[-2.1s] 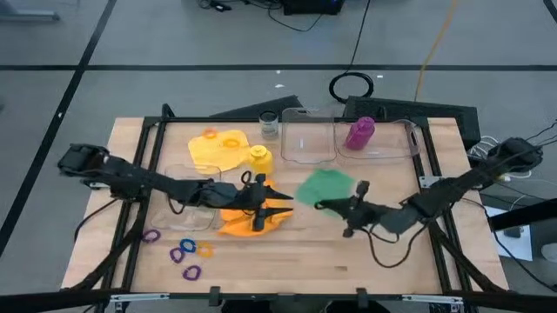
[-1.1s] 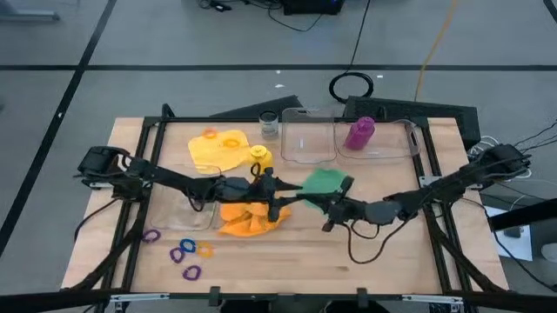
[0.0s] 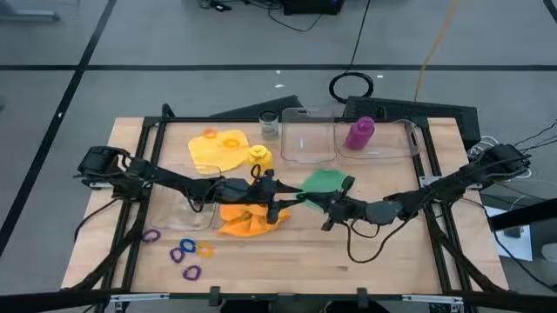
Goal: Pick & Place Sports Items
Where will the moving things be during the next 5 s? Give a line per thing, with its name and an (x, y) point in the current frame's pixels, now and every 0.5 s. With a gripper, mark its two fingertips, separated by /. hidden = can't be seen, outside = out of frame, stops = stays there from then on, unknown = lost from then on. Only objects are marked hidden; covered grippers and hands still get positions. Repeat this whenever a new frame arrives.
black hair tie: (301, 197) (301, 197) (301, 197) (299, 196) (271, 194) (227, 191) (192, 189) hidden hidden hidden hidden
left gripper: (304, 190)/(304, 201) (303, 194)/(303, 198) (303, 195)/(303, 197) (303, 195)/(303, 197) (277, 194)/(276, 196) (231, 190)/(230, 193) (195, 188)/(194, 191) (198, 192)/(196, 195) (200, 192)/(196, 199) (204, 189)/(198, 201) (220, 184)/(217, 195)
right gripper: (298, 195)/(298, 197) (298, 195)/(298, 197) (303, 191)/(300, 198) (311, 191)/(306, 205) stops

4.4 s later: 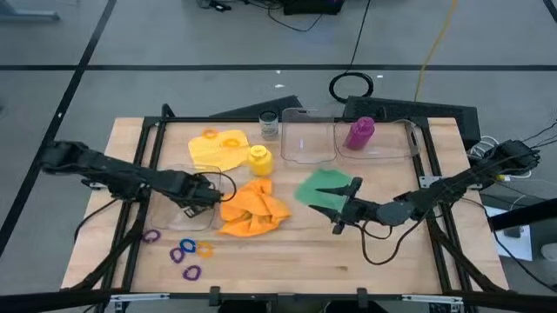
green cloth: (325, 191) (325, 191) (325, 191) (325, 191) (325, 191) (325, 191) (325, 191) (325, 192) (324, 193) (324, 195) (319, 203)
left gripper: (201, 190)/(194, 202) (217, 185)/(213, 196) (233, 181)/(233, 191) (259, 190)/(259, 199) (282, 199)/(283, 208) stops
right gripper: (315, 190)/(308, 206) (315, 190)/(308, 206) (315, 190)/(308, 206) (314, 193)/(311, 210) (319, 198)/(318, 215) (336, 203)/(335, 219) (339, 208)/(338, 221) (336, 210)/(336, 219) (333, 212)/(333, 218) (329, 214)/(329, 218) (326, 213)/(326, 216)

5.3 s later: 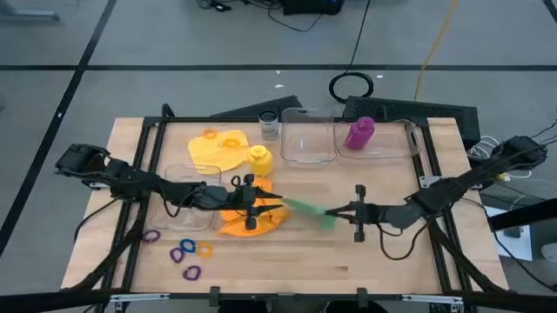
green cloth: (313, 212) (323, 198) (328, 194) (331, 192) (328, 197) (323, 202) (319, 207) stops
left gripper: (284, 197)/(285, 205) (284, 197)/(285, 205) (284, 197)/(285, 205) (284, 197)/(285, 205) (286, 198)/(287, 206) (289, 199)/(289, 207) (292, 200)/(291, 209) (306, 197)/(305, 208) (302, 191)/(301, 203) (297, 191)/(295, 203) (296, 195)/(296, 199)
right gripper: (325, 211)/(325, 214) (333, 197)/(333, 199) (344, 191)/(344, 194) (352, 188)/(352, 191) (347, 193)/(347, 195) (339, 198)/(339, 201) (332, 204)/(332, 206) stops

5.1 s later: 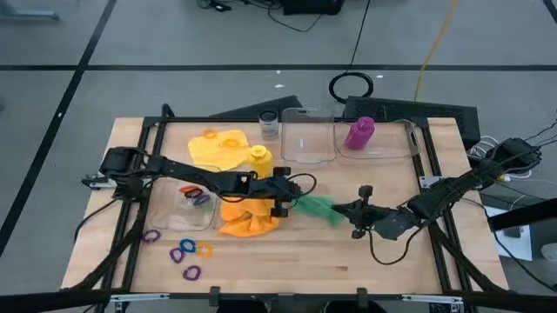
green cloth: (319, 208) (320, 208) (321, 208) (320, 205) (320, 205) (317, 202) (318, 190) (312, 200) (318, 218) (320, 214) (322, 204)
left gripper: (296, 196)/(296, 198) (296, 196)/(296, 198) (298, 195)/(298, 197) (299, 191)/(299, 194) (299, 191)/(299, 194) (298, 188)/(298, 190) (294, 180)/(294, 183) (295, 190)/(295, 193) (301, 203)/(301, 205) (304, 197)/(304, 199) (307, 186)/(307, 189)
right gripper: (331, 205)/(331, 208) (332, 200)/(330, 212) (326, 203)/(326, 218) (330, 198)/(327, 210) (332, 197)/(328, 205) (332, 195)/(331, 197) (337, 187)/(337, 190) (335, 203)/(335, 206) (337, 216)/(337, 218) (339, 208)/(339, 210) (342, 194)/(342, 197)

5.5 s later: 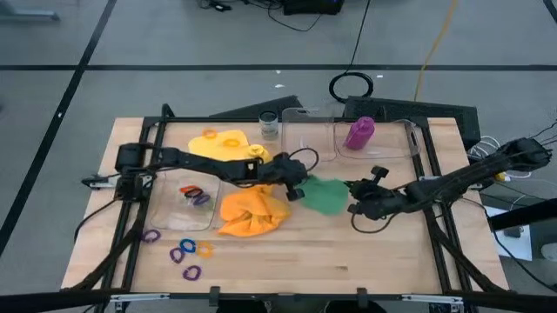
green cloth: (323, 194) (321, 201) (320, 207) (320, 207) (321, 206) (320, 204) (320, 202) (321, 205) (321, 208) (321, 213) (321, 214)
left gripper: (310, 176)/(310, 178) (311, 182)/(311, 184) (311, 187)/(311, 190) (312, 187)/(312, 189) (312, 185)/(312, 188) (312, 183)/(312, 186) (312, 182)/(312, 185) (310, 192)/(310, 195) (305, 205)/(304, 208) (305, 210)/(304, 214) (307, 209)/(305, 221)
right gripper: (344, 181)/(344, 183) (343, 189)/(343, 192) (342, 197)/(341, 200) (333, 199)/(332, 207) (319, 198)/(317, 209) (317, 197)/(314, 205) (321, 196)/(320, 202) (323, 195)/(322, 200) (331, 193)/(329, 199) (333, 199)/(332, 204) (328, 209)/(328, 214)

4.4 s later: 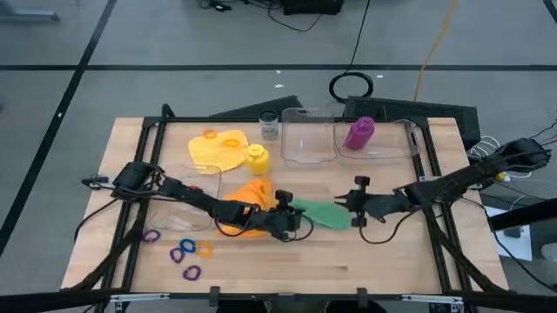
left gripper: (305, 210)/(304, 212) (307, 210)/(305, 221) (305, 202)/(301, 219) (311, 207)/(308, 220) (316, 211)/(313, 221) (316, 211)/(313, 221) (318, 211)/(315, 220) (324, 208)/(321, 218) (324, 209)/(322, 219) (328, 211)/(325, 220) (331, 213)/(328, 222)
right gripper: (334, 197)/(333, 203) (328, 207)/(328, 212) (329, 216)/(330, 221) (330, 217)/(331, 222) (330, 217)/(331, 222) (329, 212)/(330, 217) (325, 208)/(326, 213) (320, 208)/(321, 214) (327, 212)/(328, 215) (329, 207)/(330, 211) (331, 203)/(332, 209)

